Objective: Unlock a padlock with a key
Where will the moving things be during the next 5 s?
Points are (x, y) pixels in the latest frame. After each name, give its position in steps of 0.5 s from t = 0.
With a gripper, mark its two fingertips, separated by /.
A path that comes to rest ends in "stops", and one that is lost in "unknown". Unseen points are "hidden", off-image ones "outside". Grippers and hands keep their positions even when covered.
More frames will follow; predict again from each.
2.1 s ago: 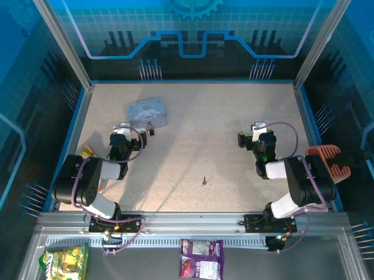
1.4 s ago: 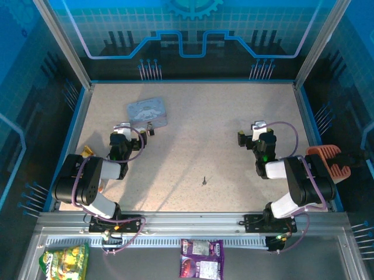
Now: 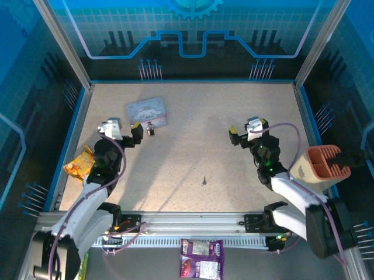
small metal key: (205, 181) (205, 181) (205, 181) (205, 181) hidden hidden hidden hidden hidden (192, 162) (190, 163)
robot's left gripper: (112, 122)/(134, 120) (98, 140)/(116, 129) (134, 154)/(151, 150) (144, 158)/(161, 159) (144, 158)/(160, 159) (143, 157)/(160, 159) (143, 157)/(160, 159) (143, 158)/(160, 159) (144, 159)/(161, 159) (158, 155)/(170, 155) (178, 156)/(187, 159)
robot's right gripper: (235, 126)/(257, 121) (253, 125)/(274, 127) (229, 153)/(245, 155) (209, 173)/(224, 176) (206, 179)/(216, 183) (201, 181)/(208, 183) (202, 182)/(207, 184) (207, 182)/(207, 182) (201, 174)/(201, 174) (197, 167)/(197, 167) (193, 165)/(193, 165)

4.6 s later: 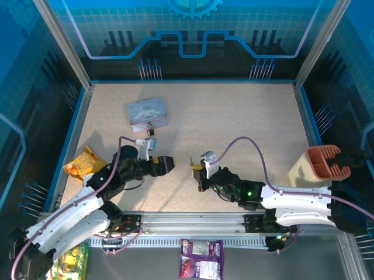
small metal key: (192, 162) (190, 164) (188, 165) (187, 164) (191, 155) (194, 150) (196, 146) (197, 146) (196, 147) (194, 152) (192, 154)
robot's left gripper: (164, 157)/(175, 158) (180, 156)/(189, 159) (183, 155)/(187, 157) (186, 155)/(186, 155) (187, 147)/(187, 147) (193, 140)/(193, 140) (194, 139)/(194, 139) (194, 139)/(194, 140) (194, 139)/(195, 140) (178, 136)/(187, 134) (182, 147)/(189, 144)
robot's right gripper: (195, 166)/(195, 166) (193, 165)/(193, 165) (191, 167)/(191, 167) (190, 167)/(191, 167) (205, 150)/(210, 150) (207, 143)/(208, 143) (204, 146)/(204, 146) (200, 149)/(200, 149) (201, 149)/(201, 149) (200, 153)/(200, 153) (196, 152)/(196, 152)

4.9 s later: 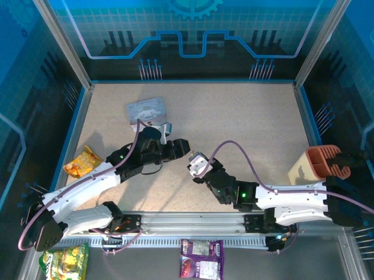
small metal key: (192, 154) (191, 153) (189, 152) (188, 151) (193, 149) (194, 149) (195, 148) (197, 149) (204, 150) (212, 152) (219, 154)
robot's left gripper: (181, 146)/(189, 144) (185, 146)/(188, 145) (188, 143)/(188, 143) (187, 142)/(188, 142) (192, 139)/(193, 139) (195, 139)/(195, 139) (196, 139)/(196, 139) (197, 139)/(197, 139) (192, 137)/(196, 139) (155, 124)/(165, 122) (145, 129)/(157, 127)
robot's right gripper: (197, 152)/(197, 152) (194, 152)/(194, 152) (194, 152)/(194, 152) (198, 148)/(210, 141) (200, 152)/(209, 149) (198, 150)/(203, 148) (198, 150)/(200, 148) (198, 149)/(199, 149) (203, 149)/(203, 149) (216, 152)/(216, 152) (223, 157)/(223, 157)

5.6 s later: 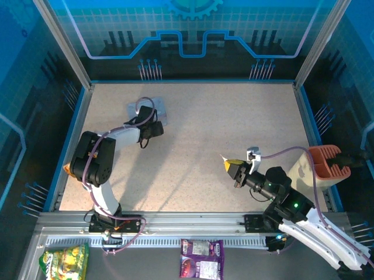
small metal key: (224, 159) (225, 159) (225, 159) (224, 159) (223, 160) (222, 160) (220, 161) (218, 162) (217, 164) (216, 164) (208, 168)
light blue tin box: (147, 114) (147, 114) (147, 114) (157, 123) (167, 132) (175, 140) stops
robot's left gripper: (145, 129)/(158, 126) (147, 126)/(156, 125) (149, 127)/(154, 126) (154, 128)/(159, 128) (169, 144)/(174, 145) (175, 155)/(181, 156) (169, 160)/(181, 162) (171, 160)/(180, 160) (176, 153)/(183, 153) (180, 153)/(182, 153) (180, 154)/(181, 153)
robot's right gripper: (228, 161)/(228, 161) (229, 162)/(229, 161) (229, 162)/(229, 162) (229, 162)/(229, 162) (229, 162)/(229, 162) (226, 162)/(226, 162) (224, 163)/(224, 163) (222, 165)/(222, 165) (221, 166)/(221, 166) (220, 166)/(220, 166) (212, 170)/(212, 170)

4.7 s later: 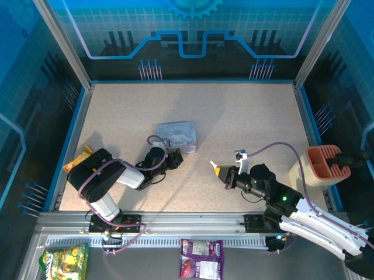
small metal key: (214, 165) (204, 169) (197, 170) (196, 170) (194, 169) stops
light blue tin box: (176, 138) (178, 141) (179, 141) (180, 142) (181, 142) (182, 142) (182, 142) stops
small black padlock: (178, 153) (181, 152) (182, 152) (183, 153) stops
robot's left gripper: (180, 153)/(182, 153) (180, 152)/(182, 152) (182, 152)/(183, 151) (185, 154)/(186, 153) stops
robot's right gripper: (218, 167)/(218, 167) (207, 171)/(207, 171) (200, 170)/(200, 170) (198, 167)/(198, 167) (196, 170)/(196, 170) stops

